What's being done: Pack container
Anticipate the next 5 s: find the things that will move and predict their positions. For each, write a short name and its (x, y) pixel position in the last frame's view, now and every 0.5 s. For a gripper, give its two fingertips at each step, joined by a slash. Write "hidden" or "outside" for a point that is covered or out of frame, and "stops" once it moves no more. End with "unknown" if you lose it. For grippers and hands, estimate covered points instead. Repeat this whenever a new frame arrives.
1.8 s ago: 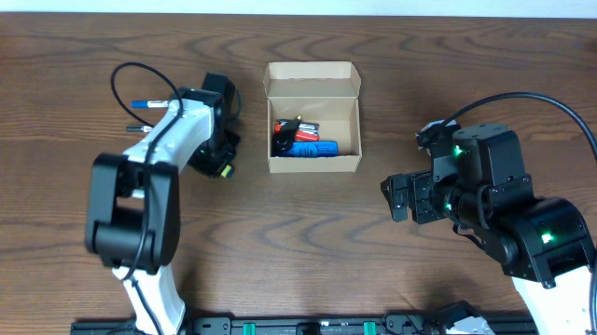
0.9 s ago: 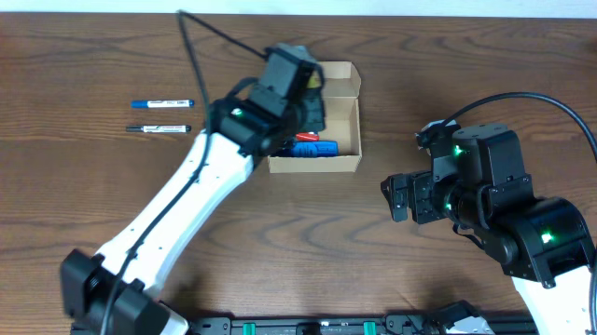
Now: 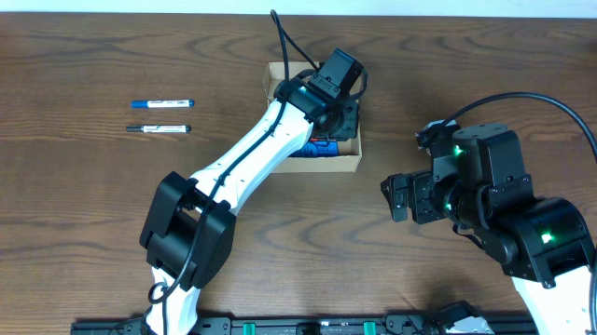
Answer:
robot's left gripper: (340, 125)/(348, 125) (339, 129)/(351, 129) (242, 91)/(260, 83) (142, 112)/(164, 72) (145, 125)/(157, 83) (161, 141)/(168, 104) (166, 144)/(173, 108) (167, 145)/(172, 119) (166, 142)/(171, 121) (167, 141)/(171, 123) (172, 138)/(173, 137)

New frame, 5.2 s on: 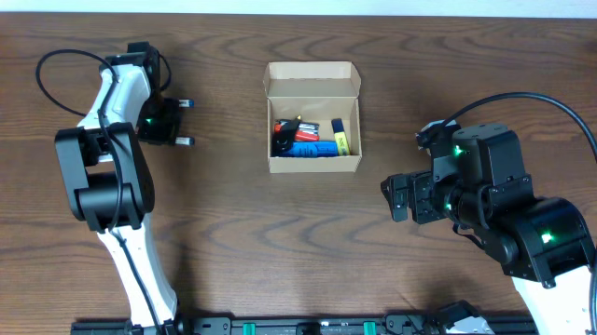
black-capped marker: (162, 140) hidden hidden hidden (324, 140) (325, 138) (329, 135) stops
robot's left gripper: (174, 142)/(174, 141) (209, 74)/(210, 73) (297, 98)/(298, 100) (300, 121)/(299, 123) (302, 120)/(299, 139) (284, 95)/(288, 114) (163, 36)/(197, 34) (146, 60)/(169, 37) (142, 81)/(152, 55) (162, 119)/(174, 89) (157, 118)/(164, 85)

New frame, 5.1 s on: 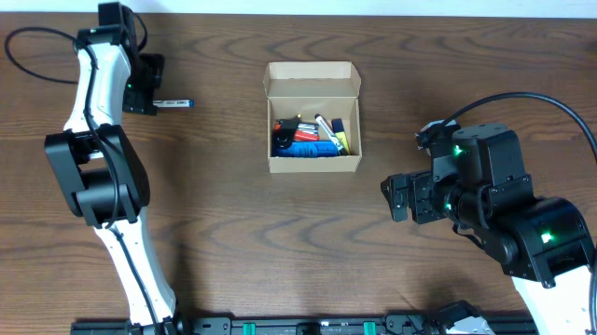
blue-capped marker: (162, 103) (162, 103) (162, 103) (162, 107) (161, 117) (189, 89) (271, 71) (307, 112) (310, 120) (316, 127) (317, 129)
robot's left gripper: (153, 110)/(160, 77) (162, 121)/(170, 90) (164, 125)/(172, 94) (166, 121)/(170, 104) (167, 123)/(168, 121) (181, 65)/(182, 64) (286, 82)/(287, 84) (306, 115)/(305, 117) (307, 108)/(302, 129) (298, 113)/(299, 118) (284, 67)/(285, 68)

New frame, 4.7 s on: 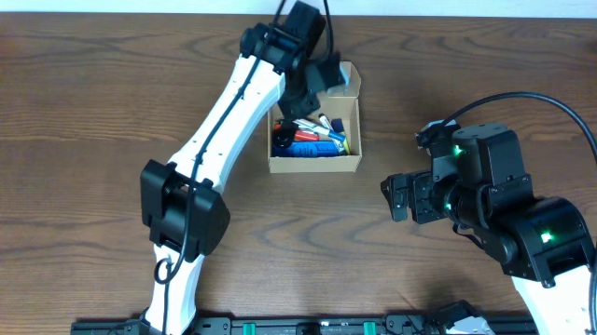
robot's left gripper: (301, 103)/(301, 103) (248, 62)/(249, 62) (214, 45)/(215, 45) (224, 36)/(225, 36) (253, 76)/(253, 76) (272, 74)/(272, 74) (273, 72)/(274, 72) (272, 50)/(272, 50) (267, 50)/(267, 50) (264, 90)/(265, 90) (271, 123)/(272, 123)
robot's right gripper: (383, 186)/(435, 174) (383, 185)/(434, 174) (375, 150)/(409, 144) (392, 88)/(392, 88) (373, 85)/(373, 85) (356, 87)/(356, 87) (348, 83)/(348, 83) (349, 72)/(349, 72) (349, 73)/(349, 73) (344, 92)/(344, 92) (349, 131)/(349, 131)

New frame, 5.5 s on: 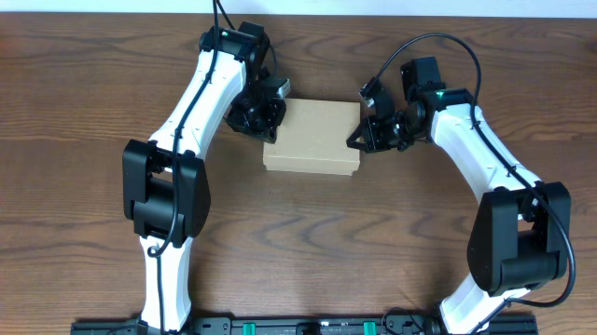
robot's left gripper: (273, 140)/(274, 140) (250, 114)/(251, 114) (220, 95)/(221, 95) (216, 98)/(217, 98) (210, 114)/(211, 114) (219, 186)/(225, 188) (202, 189)/(244, 197) (194, 187)/(238, 195) (167, 193)/(212, 195) (165, 191)/(208, 193) (163, 190)/(207, 192)
robot's right gripper: (349, 143)/(349, 143) (391, 110)/(391, 110) (364, 116)/(364, 116) (354, 125)/(354, 125) (394, 130)/(394, 130) (404, 207)/(409, 206) (383, 215)/(427, 213) stops

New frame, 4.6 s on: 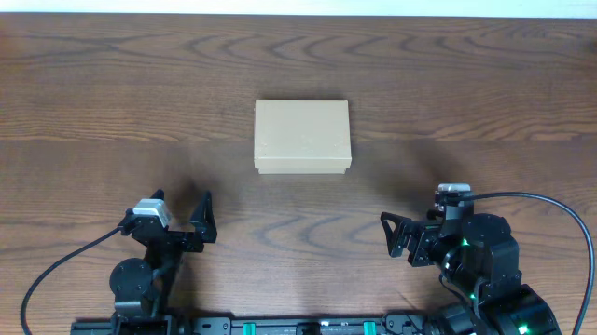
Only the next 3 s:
robot's right gripper: (383, 215)/(426, 213) (383, 215)/(426, 213) (385, 221)/(429, 217) (387, 234)/(432, 220) (380, 243)/(423, 228) stops

